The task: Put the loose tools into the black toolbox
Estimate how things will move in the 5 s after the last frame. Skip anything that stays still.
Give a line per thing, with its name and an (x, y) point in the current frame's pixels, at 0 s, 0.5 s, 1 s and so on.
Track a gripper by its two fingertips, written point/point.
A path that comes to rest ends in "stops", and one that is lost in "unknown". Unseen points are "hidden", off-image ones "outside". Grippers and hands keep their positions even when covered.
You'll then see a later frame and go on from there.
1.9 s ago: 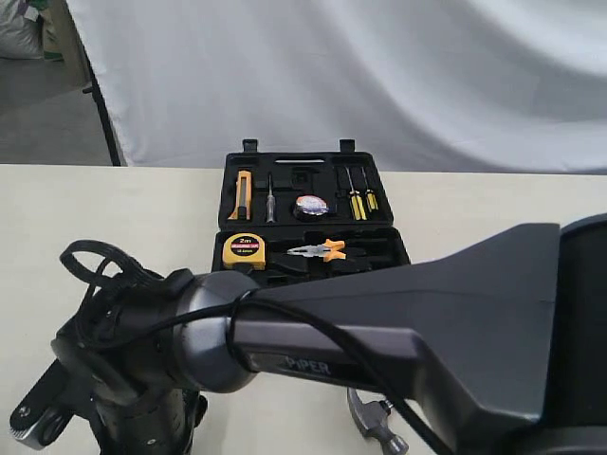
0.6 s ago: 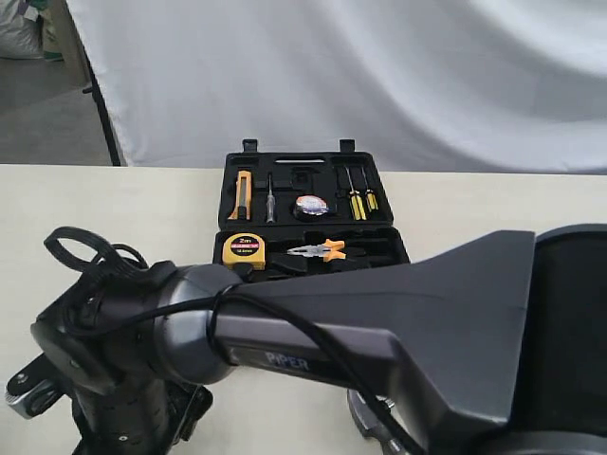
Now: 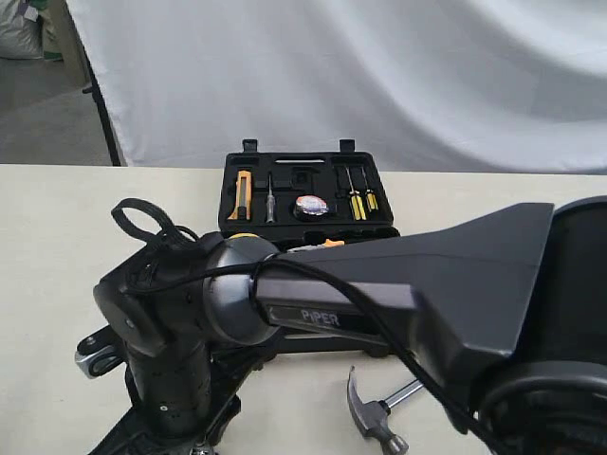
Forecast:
adjustable wrench with black handle: (237, 453) (282, 399) (329, 343) (335, 302) (332, 265) (336, 263) (334, 263) (333, 267) (333, 271) (331, 271) (328, 270)
robot's right gripper: outside/(205, 445) outside/(212, 437) (254, 339)/(277, 303) (316, 282)/(338, 254) (282, 276)/(293, 245) (278, 281)/(287, 250) (278, 282)/(287, 251) (277, 284)/(289, 243) (275, 258)/(292, 221) (319, 216)/(319, 215) (367, 256)/(367, 256)

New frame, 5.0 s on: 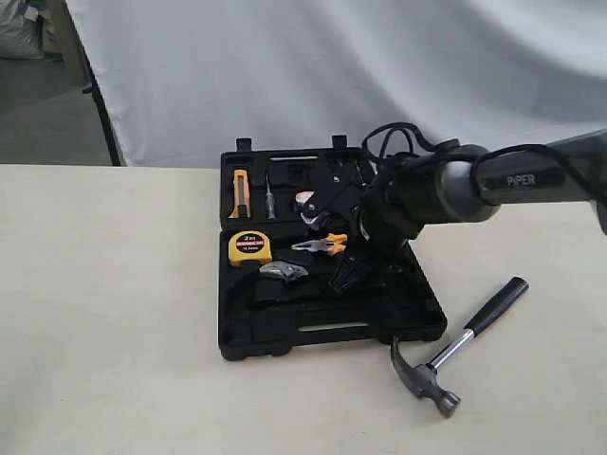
claw hammer with black grip: (459, 346) (459, 346) (459, 346) (459, 346) (459, 346) (459, 346) (459, 346) (459, 346) (458, 350) (461, 363) (459, 375)
robot's right gripper: (367, 256)/(367, 256) (363, 222)/(363, 222) (334, 270)/(334, 270) (322, 248)/(322, 248) (318, 274)/(318, 274) (352, 223)/(352, 223) (436, 325)/(436, 325) (480, 396)/(467, 337) (461, 385)/(436, 329) (452, 393)/(434, 357) (423, 398)/(416, 382)

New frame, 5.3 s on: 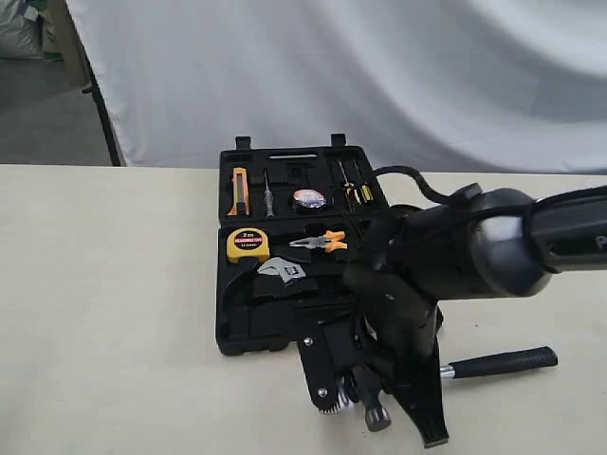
claw hammer with black grip: (448, 373) (450, 350) (400, 325) (351, 300) (302, 275) (302, 275) (304, 276) (307, 281) (309, 287) (311, 292) (311, 293)
robot's right gripper: (407, 385)/(400, 368) (408, 360)/(401, 344) (346, 268)/(342, 253) (297, 268)/(294, 255) (263, 290)/(259, 277) (263, 289)/(260, 276) (267, 288)/(264, 267) (281, 285)/(280, 238) (266, 240)/(266, 240) (279, 289)/(279, 289) (279, 280)/(279, 280)

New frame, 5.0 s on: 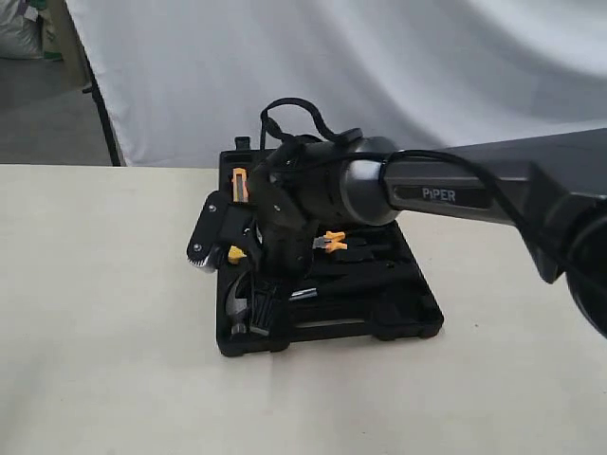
adjustable wrench with black handle: (325, 269) (325, 269) (325, 269) (325, 269) (324, 273) (323, 280) (322, 287) (322, 292) (322, 298) stops
claw hammer with black grip: (311, 293) (312, 299) (312, 300) (312, 300) (310, 305) (307, 313) (304, 321) (304, 326) stops
black plastic toolbox: (320, 253) (320, 253) (320, 253) (320, 253) (318, 257) (316, 264) (313, 270) (313, 273) stops
robot's right gripper: (279, 280)/(279, 280) (312, 290)/(312, 290) (306, 285)/(306, 285) (289, 304)/(289, 304) (288, 289)/(288, 289) (331, 302)/(331, 302) (323, 324)/(323, 324) (320, 275)/(320, 275) (388, 253)/(388, 253) (448, 334)/(448, 334) (520, 427)/(520, 427)

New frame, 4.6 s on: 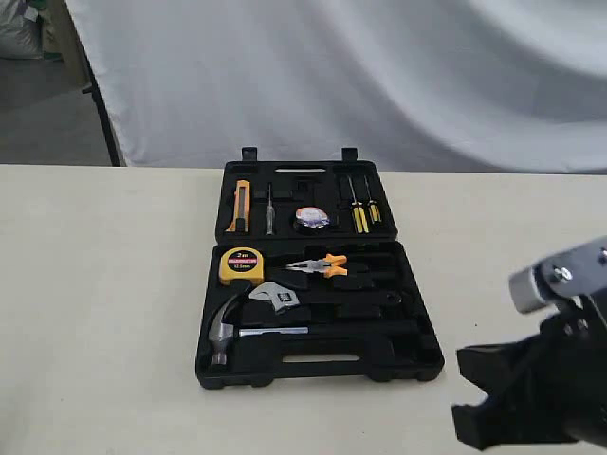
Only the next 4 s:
robot's right gripper: (468, 357)/(468, 357) (526, 427)/(526, 427) (531, 395)/(531, 395) (597, 345)/(597, 345) outside stops

